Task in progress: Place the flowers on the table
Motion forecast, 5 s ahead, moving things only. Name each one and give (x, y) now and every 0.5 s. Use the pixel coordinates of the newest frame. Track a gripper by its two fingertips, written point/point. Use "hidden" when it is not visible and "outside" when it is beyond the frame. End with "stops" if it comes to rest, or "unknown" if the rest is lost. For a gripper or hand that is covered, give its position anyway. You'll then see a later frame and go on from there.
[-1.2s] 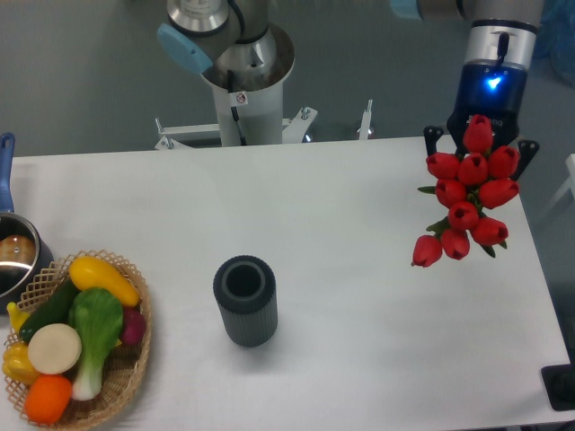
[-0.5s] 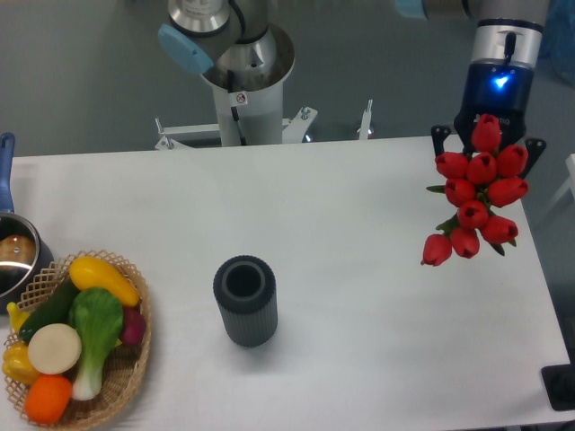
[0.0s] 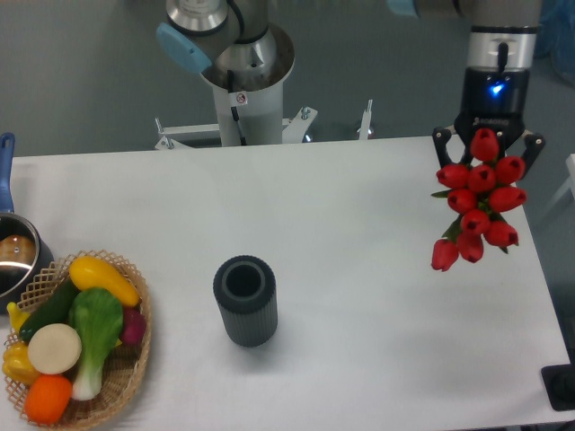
red tulip bouquet: (480, 194) (430, 230) (396, 264) (385, 285) (381, 295) (383, 304) (388, 309) (394, 314) stops
gripper: (494, 202)/(465, 199) (442, 227)/(418, 222) (410, 257)/(389, 249) (398, 282)/(378, 273) (396, 287)/(376, 278) (400, 300)/(378, 290) (410, 305)/(377, 290) (433, 305)/(383, 291) (479, 281)/(418, 279) (498, 225)/(439, 211) (510, 153)/(458, 131)

